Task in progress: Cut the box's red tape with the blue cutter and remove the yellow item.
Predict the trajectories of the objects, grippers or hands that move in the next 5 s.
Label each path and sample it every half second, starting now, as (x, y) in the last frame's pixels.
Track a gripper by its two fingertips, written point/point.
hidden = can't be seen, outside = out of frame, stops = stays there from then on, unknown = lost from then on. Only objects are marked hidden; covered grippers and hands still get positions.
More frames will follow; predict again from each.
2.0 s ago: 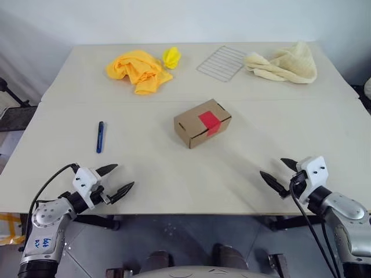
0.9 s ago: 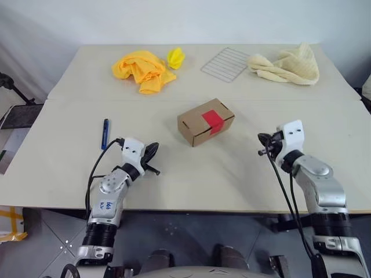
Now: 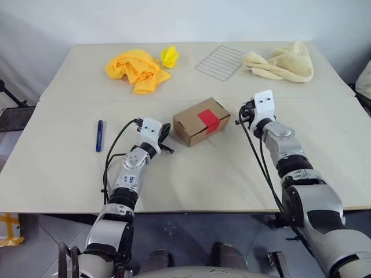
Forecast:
cardboard box with red tape: (201, 121) (208, 122) (212, 132) (216, 133) (217, 133) (217, 136) (222, 143) (227, 147) (231, 148) stops
left gripper: (169, 123)/(170, 125) (179, 126)/(181, 128) (194, 137)/(195, 140) (198, 142)/(198, 145) (199, 142)/(200, 145) (206, 149)/(208, 151) (215, 160)/(216, 163) (222, 167)/(223, 170) (223, 167)/(223, 169) (231, 166)/(231, 169) (208, 152)/(209, 155)
right gripper: (241, 111)/(242, 109) (235, 111)/(237, 108) (224, 103)/(226, 100) (252, 105)/(254, 103) (233, 123)/(235, 121) (229, 123)/(231, 121) (230, 126)/(231, 123) (235, 130)/(237, 128) (242, 133)/(243, 130) (240, 126)/(241, 123) (260, 127)/(261, 125)

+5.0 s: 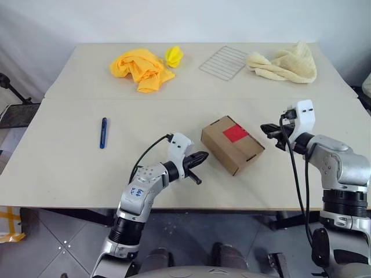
cardboard box with red tape: (232, 145) (232, 145) (234, 145) (237, 145) (236, 149) (234, 154) (232, 157) stops
left gripper: (208, 152)/(209, 155) (166, 140)/(167, 142) (187, 134)/(188, 136) (208, 128)/(209, 131) (199, 132)/(201, 135) (187, 137)/(191, 141) (169, 141)/(177, 148) (133, 138)/(148, 142) (98, 135)/(119, 136) (91, 137)/(110, 138) (91, 142)/(106, 145)
right gripper: (260, 127)/(261, 125) (286, 167)/(287, 165) (269, 168)/(270, 165) (252, 168)/(252, 166) (265, 171)/(267, 168) (281, 173)/(286, 170) (296, 160)/(308, 155) (273, 161)/(283, 146) (250, 163)/(258, 138) stops

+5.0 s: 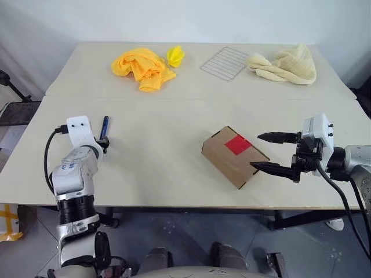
blue cutter: (103, 131) (103, 131) (102, 132) (99, 133) (99, 133) (109, 131) (110, 131) stops
left gripper: (91, 142)/(106, 145) (93, 141)/(106, 144) (94, 141)/(104, 143) (94, 141)/(101, 142) (96, 141)/(100, 141) (104, 142)/(110, 142) stops

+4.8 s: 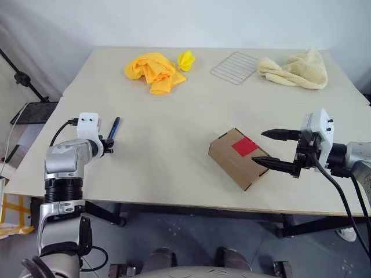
cardboard box with red tape: (241, 159) (239, 158) (237, 158) (237, 158) (237, 158) (236, 158) (235, 158) (234, 158) (232, 157) (230, 156) (228, 156)
blue cutter: (112, 132) (113, 133) (137, 160) (160, 185) (165, 190) (166, 191) (166, 191) (168, 188) (166, 164) (170, 148) (176, 135)
left gripper: (105, 142)/(110, 144) (107, 143)/(111, 144) (128, 166)/(130, 169) (149, 185)/(149, 189) (154, 187)/(154, 191) (154, 187)/(154, 192) (154, 188)/(154, 192) (157, 185)/(157, 190) (155, 164)/(156, 169) (158, 148)/(159, 153) (162, 135)/(165, 140)
right gripper: (251, 158)/(261, 134) (251, 159)/(261, 134) (244, 158)/(251, 135) (212, 176)/(214, 166) (187, 191)/(187, 189) (184, 193)/(184, 190) (174, 192)/(174, 189) (161, 189)/(161, 186) (182, 161)/(188, 146) (186, 145)/(192, 131) (184, 134)/(187, 126)

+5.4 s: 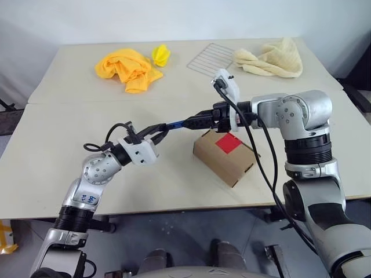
cardboard box with red tape: (227, 155) (227, 155) (228, 155) (230, 156) (233, 156) stops
blue cutter: (180, 124) (181, 122) (198, 111) (241, 97) (252, 111) (255, 124) (257, 130) (260, 137) stops
left gripper: (166, 124)/(169, 130) (160, 123)/(166, 132) (157, 124)/(169, 140) (183, 132)/(194, 147) (210, 141)/(214, 148) (223, 146)/(224, 148) (224, 145)/(225, 147) (225, 145)/(226, 147) stops
right gripper: (182, 125)/(183, 122) (187, 122)/(188, 120) (209, 111)/(210, 108) (253, 99)/(254, 96) (264, 113)/(264, 110) (266, 126)/(267, 123) (268, 133)/(269, 130) (271, 140)/(272, 137) (271, 142)/(272, 138) stops

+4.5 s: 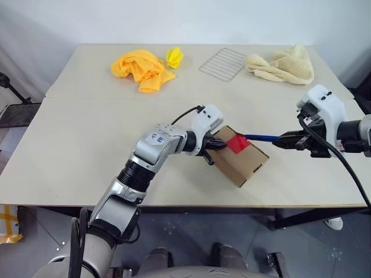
blue cutter: (261, 138) (260, 138) (258, 138) (258, 138) (258, 137) (257, 136) (265, 136) (282, 130) (295, 130) (293, 141) (282, 150)
left gripper: (226, 143)/(227, 145) (227, 143)/(228, 145) (227, 143)/(229, 145) (229, 142)/(230, 145) (229, 142)/(230, 145) (230, 142)/(231, 145) (231, 142)/(232, 145) (231, 142)/(232, 144) (231, 141)/(233, 144) (232, 141)/(233, 143) (222, 133)/(223, 136)
right gripper: (272, 143)/(273, 140) (271, 144)/(272, 141) (270, 146)/(272, 142) (270, 147)/(272, 143) (271, 146)/(273, 142) (272, 144)/(274, 140) (281, 144)/(283, 140) (300, 140)/(302, 135) (307, 142)/(311, 138) (297, 153)/(308, 150) (283, 143)/(304, 136)

